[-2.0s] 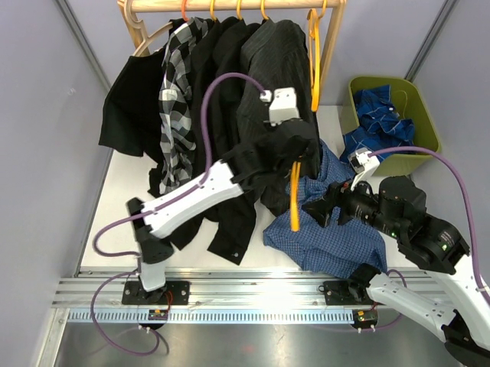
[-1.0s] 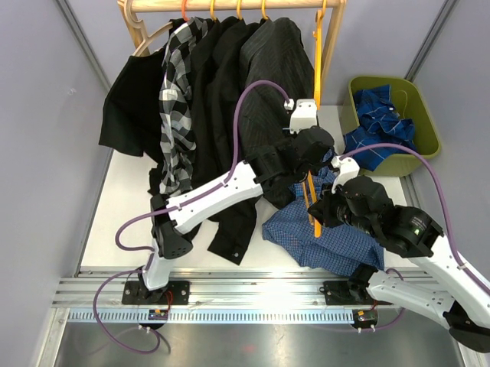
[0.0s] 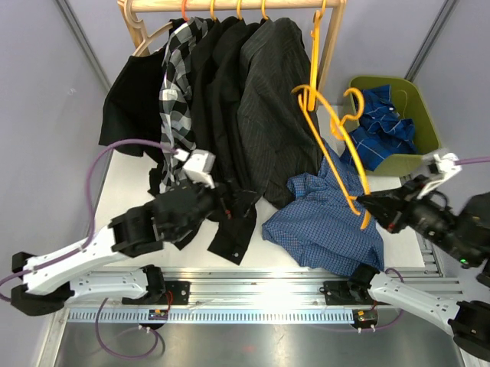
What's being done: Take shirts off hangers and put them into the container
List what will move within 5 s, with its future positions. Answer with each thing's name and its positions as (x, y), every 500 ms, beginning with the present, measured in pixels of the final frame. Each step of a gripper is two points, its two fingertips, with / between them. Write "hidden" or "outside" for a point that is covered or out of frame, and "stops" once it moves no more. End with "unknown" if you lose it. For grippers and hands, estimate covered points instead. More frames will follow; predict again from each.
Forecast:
yellow plastic hanger: (334, 149) (324, 95) (290, 54) (316, 51) (303, 54) (303, 55) (303, 55) (305, 55) (301, 55) (297, 55) (294, 54)
robot's left gripper: (228, 186)/(255, 193) (219, 212)/(244, 219) (213, 224)/(234, 232) (214, 231)/(236, 239) (219, 232)/(242, 241) (218, 232)/(240, 241) (219, 232)/(241, 241) (214, 231)/(236, 240) (216, 233)/(238, 241) stops
robot's right gripper: (358, 194)/(361, 193) (337, 139)/(339, 138) (288, 99)/(291, 99) (317, 68)/(320, 68) (300, 76)/(303, 76) (306, 83)/(308, 83) (303, 79)/(307, 79) (317, 153)/(347, 153) (312, 217)/(339, 222) (301, 212)/(321, 219) (323, 209)/(323, 209)

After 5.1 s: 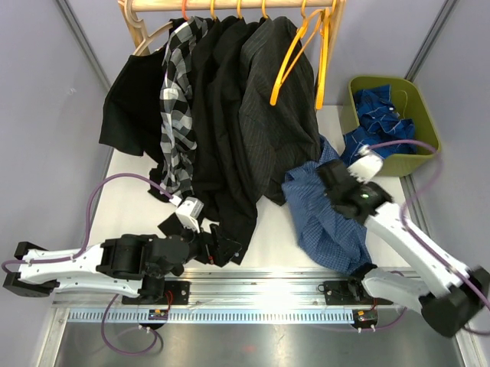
blue checked shirt: (327, 207) (375, 144) (412, 95) (406, 105) (399, 115) (396, 126) (394, 132) (392, 134) (391, 136) (399, 137) (401, 138)
robot's left gripper: (217, 237)/(240, 244) (222, 237)/(246, 246) (225, 237)/(247, 245) (226, 238)/(249, 245) (226, 240)/(247, 246) (226, 242)/(246, 247) (224, 242)/(242, 248) (222, 241)/(240, 250) (215, 238)/(232, 248) (213, 237)/(229, 247) (209, 238)/(225, 247)
robot's right gripper: (339, 188)/(339, 188) (421, 106)/(421, 106) (486, 2)/(486, 2) outside (421, 69)/(421, 69) (376, 132)/(376, 132) (367, 134)/(367, 134) (370, 85)/(392, 102) (373, 84)/(403, 91) (245, 129)/(273, 115) (229, 95)/(265, 90)

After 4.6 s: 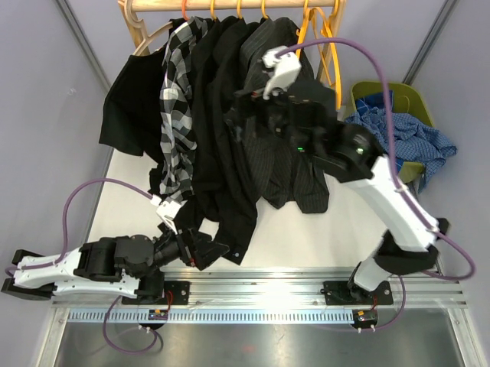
yellow plastic hanger: (299, 55) (299, 55) (299, 55) (299, 55) (298, 55) (298, 55) (302, 55) (307, 54) (309, 51) (302, 50) (296, 52)
dark grey pinstriped shirt: (279, 116) (281, 116) (281, 116) (281, 116) (281, 116) (283, 115) (287, 116) (292, 119) (295, 121) (289, 125) (286, 121)
yellow plastic hanger: (268, 55) (268, 55) (268, 55) (268, 55) (268, 55) (269, 54) (275, 53) (283, 50) (285, 49) (277, 53) (274, 53)
robot's left gripper: (211, 237)/(228, 246) (209, 239)/(224, 248) (211, 242)/(225, 251) (213, 243)/(228, 252) (215, 243)/(230, 253) (211, 243)/(224, 252) (212, 245)/(225, 253) (215, 246)/(230, 254) stops
robot's right gripper: (228, 116)/(260, 103) (234, 93)/(268, 90) (259, 81)/(282, 84) (245, 102)/(272, 101) (234, 81)/(264, 81) (246, 78)/(261, 79) (266, 85)/(270, 85) (299, 39)/(304, 39) (300, 19)/(305, 19) outside (264, 54)/(286, 52)

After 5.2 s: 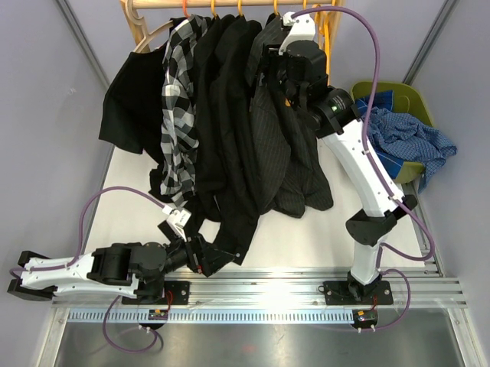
dark grey pinstriped shirt: (286, 121) (288, 113) (289, 109) (290, 108) (298, 140) (308, 200) (309, 210) stops
yellow plastic hanger: (274, 53) (273, 47) (274, 42) (282, 41) (297, 88) (297, 174) (291, 192) (290, 189) (289, 187) stops
robot's left gripper: (217, 246)/(233, 255) (215, 246)/(229, 254) (216, 247)/(231, 256) (215, 247)/(230, 255) (214, 240)/(231, 250) (240, 194)/(265, 209) (263, 154)/(287, 158) (275, 163)/(294, 163) (276, 186)/(292, 188) (267, 164)/(289, 169) (274, 161)/(300, 168)
robot's right gripper: (261, 66)/(280, 66) (269, 69)/(271, 69) (275, 50)/(277, 49) (281, 30)/(284, 30) (325, 84)/(328, 84) (323, 181)/(324, 180) (322, 196)/(323, 195) (322, 197)/(324, 196) (320, 190)/(321, 189) stops

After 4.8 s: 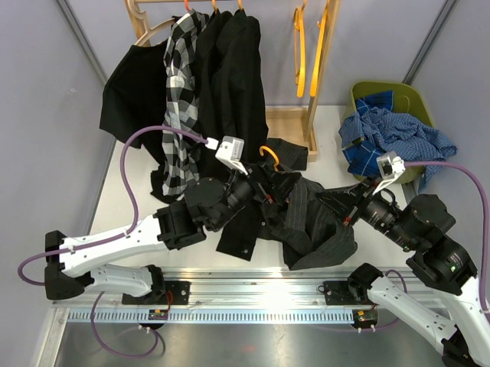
dark grey pinstriped shirt: (308, 211) (307, 211) (306, 211) (298, 207) (296, 201) (295, 196) (294, 194) (302, 190) (325, 190) (309, 203) (316, 210)
yellow plastic hanger: (287, 186) (286, 187) (289, 190) (284, 172) (284, 159) (282, 150) (281, 148) (276, 141) (268, 151) (272, 207) (233, 242)
robot's left gripper: (273, 166)/(299, 172) (279, 157)/(302, 165) (287, 166)/(288, 167) (283, 141)/(284, 142) (293, 127)/(294, 127) (288, 113)/(289, 113) (293, 113)/(294, 114) (272, 94)/(273, 94) (251, 120)/(252, 121) (264, 177)/(264, 177) (206, 240)/(206, 241)
robot's right gripper: (318, 192)/(319, 191) (318, 195)/(319, 195) (321, 196)/(321, 196) (317, 201)/(325, 194) (319, 210)/(328, 203) (332, 213)/(346, 207) (327, 208)/(329, 208) (360, 203)/(360, 203) (426, 197)/(426, 197) (351, 190)/(351, 190) (384, 180)/(384, 180)

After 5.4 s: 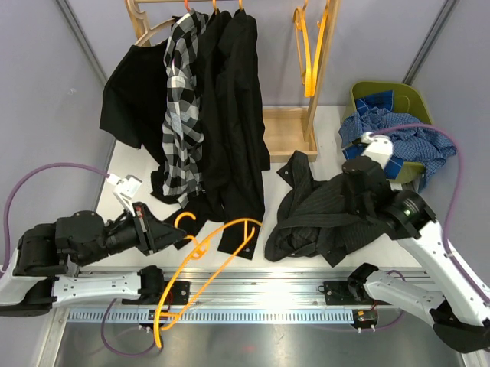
dark grey pinstriped shirt: (322, 216) (316, 221) stops
yellow plastic hanger: (203, 269) (242, 225) (277, 192) (292, 175) (295, 169) (308, 162) (299, 146) (286, 123) (274, 85) (280, 48) (265, 40)
robot's left gripper: (186, 232)/(186, 232) (239, 182)/(240, 182) (273, 151)/(274, 151) (292, 143)/(293, 143) (282, 134)/(283, 134) (238, 154)/(271, 155) (212, 195)/(241, 197) (208, 211)/(236, 214) (209, 220)/(236, 223) (201, 221)/(227, 224) (197, 221)/(223, 223)
robot's right gripper: (350, 178)/(350, 178) (294, 206)/(308, 201) (304, 217)/(323, 206) (286, 221)/(302, 212) (293, 210)/(295, 209) (301, 206)/(303, 205) (296, 202)/(297, 202) (299, 172)/(299, 172) (266, 133)/(266, 133) (268, 72)/(268, 72) (266, 55)/(266, 56)

